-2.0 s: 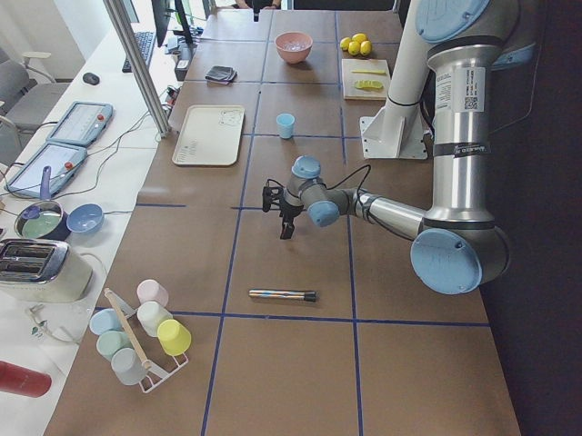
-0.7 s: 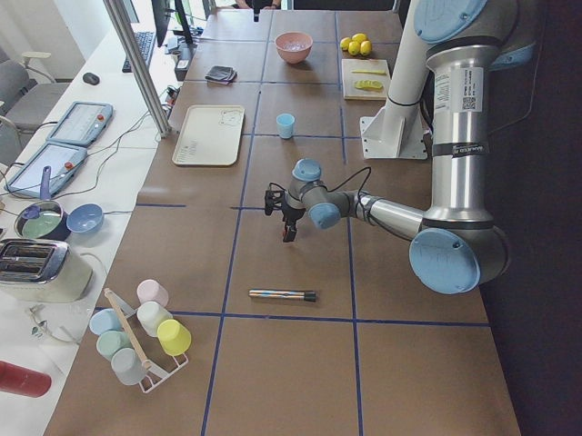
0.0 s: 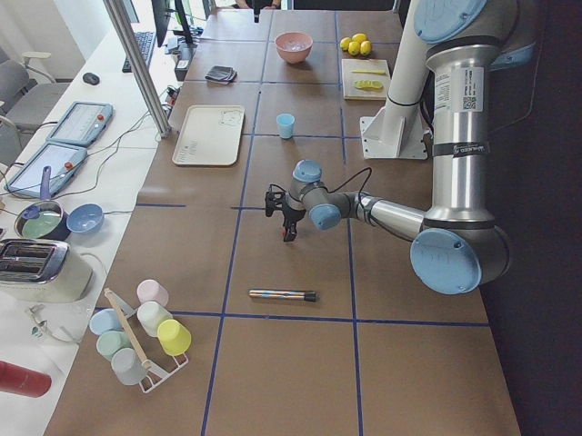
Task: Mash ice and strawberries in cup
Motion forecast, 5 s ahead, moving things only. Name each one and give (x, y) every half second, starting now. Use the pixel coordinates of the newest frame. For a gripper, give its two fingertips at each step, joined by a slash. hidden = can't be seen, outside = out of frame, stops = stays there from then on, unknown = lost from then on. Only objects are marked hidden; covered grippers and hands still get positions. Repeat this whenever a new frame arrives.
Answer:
small red strawberry: (286, 237) (286, 215) (286, 192) (287, 167) (291, 140) (295, 112) (291, 113) (286, 115) (283, 116) hidden hidden
robot's left gripper: (287, 241)/(286, 226) (288, 236)/(288, 229) (288, 214)/(288, 207) (286, 152)/(285, 146) (303, 112)/(300, 107) (296, 114)/(293, 108) (282, 118)/(280, 113) (281, 120)/(279, 114) (283, 119)/(281, 113) (284, 119)/(282, 113) (288, 117)/(285, 110)
robot's right gripper: (256, 25)/(256, 17) (257, 27)/(256, 19) (258, 27)/(258, 19) (265, 15)/(262, 7) (275, 3)/outside stops

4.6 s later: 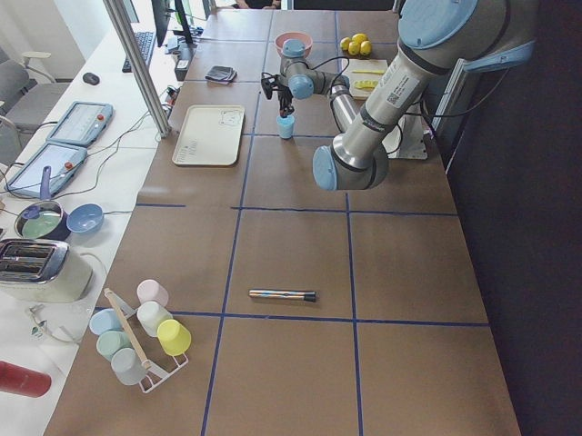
robot's left gripper: (285, 118)/(282, 113) (289, 118)/(285, 109) (290, 118)/(285, 104) (282, 120)/(277, 103) (268, 145)/(267, 127) (261, 193)/(266, 173) (268, 238)/(274, 214) (260, 272)/(265, 246) (254, 299)/(256, 272) (257, 303)/(258, 277) (260, 305)/(261, 279)

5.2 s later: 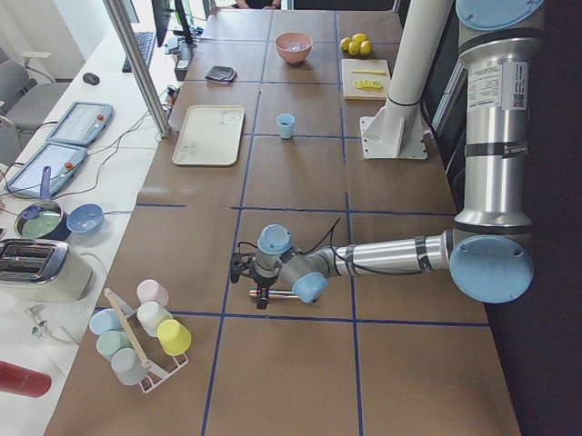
steel muddler with black tip: (283, 294) (283, 294) (283, 294) (285, 288) (278, 260) (260, 208) (241, 151) (246, 118) (255, 105) (265, 99) (271, 98)
robot's left gripper: (260, 305)/(262, 279) (264, 304)/(266, 279) (264, 302)/(266, 281) (268, 290)/(268, 283) (259, 258)/(260, 250) (237, 207)/(240, 199) (221, 149)/(225, 143) (231, 107)/(234, 100) (243, 99)/(246, 92) (253, 89)/(256, 83) (263, 82)/(267, 76)

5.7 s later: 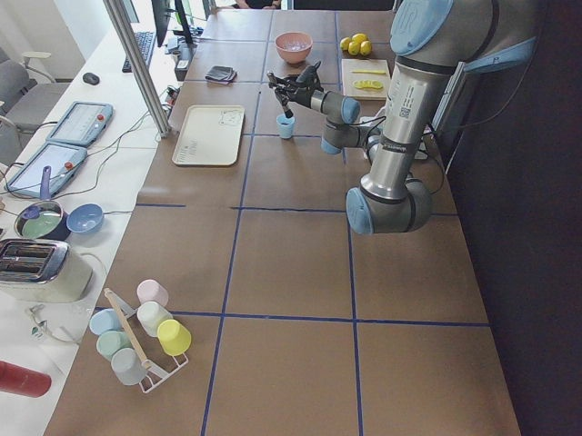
steel muddler with black tip: (280, 95) (278, 97) (276, 98) (275, 100) (276, 103) (276, 105) (277, 107) (277, 108) (277, 106) (278, 97) (279, 86)
robot's left gripper: (269, 84)/(273, 79) (266, 84)/(270, 79) (265, 88)/(269, 84) (264, 89)/(268, 85) (264, 92)/(268, 87) (267, 96)/(271, 91) (267, 98)/(271, 93) (267, 99)/(271, 94) (267, 97)/(270, 92) (266, 89)/(269, 85) (269, 73)/(273, 68)

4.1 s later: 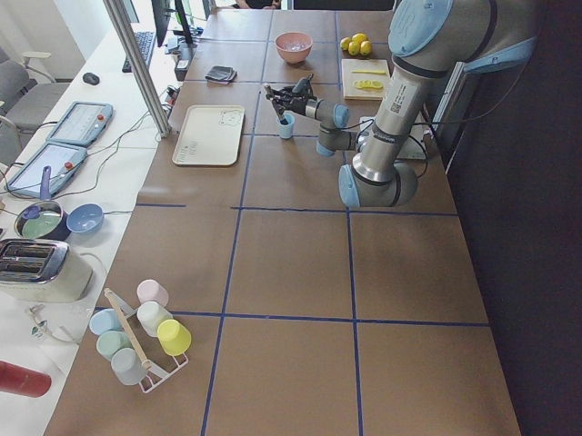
steel muddler with black tip: (276, 106) (278, 96) (279, 85) (274, 86) (266, 90) (262, 105) (267, 152) (272, 199) (274, 230) (275, 256) (275, 281)
robot's left gripper: (267, 96)/(270, 92) (266, 88)/(269, 83) (269, 71)/(274, 66) (271, 55)/(276, 50) (256, 68)/(260, 62) (241, 107)/(244, 100) (247, 160)/(247, 152) (255, 205)/(255, 198) (258, 247)/(260, 240) (257, 281)/(258, 274) (256, 293)/(258, 286)

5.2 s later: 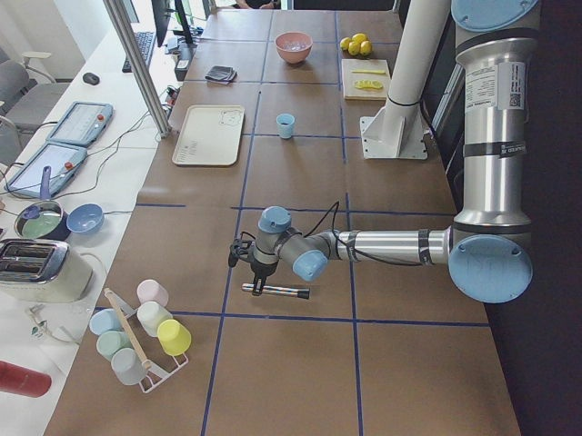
robot's left gripper: (256, 294)/(258, 287) (257, 296)/(259, 288) (255, 301)/(261, 279) (244, 306)/(253, 282) (242, 313)/(253, 284) (252, 326)/(258, 293) stops

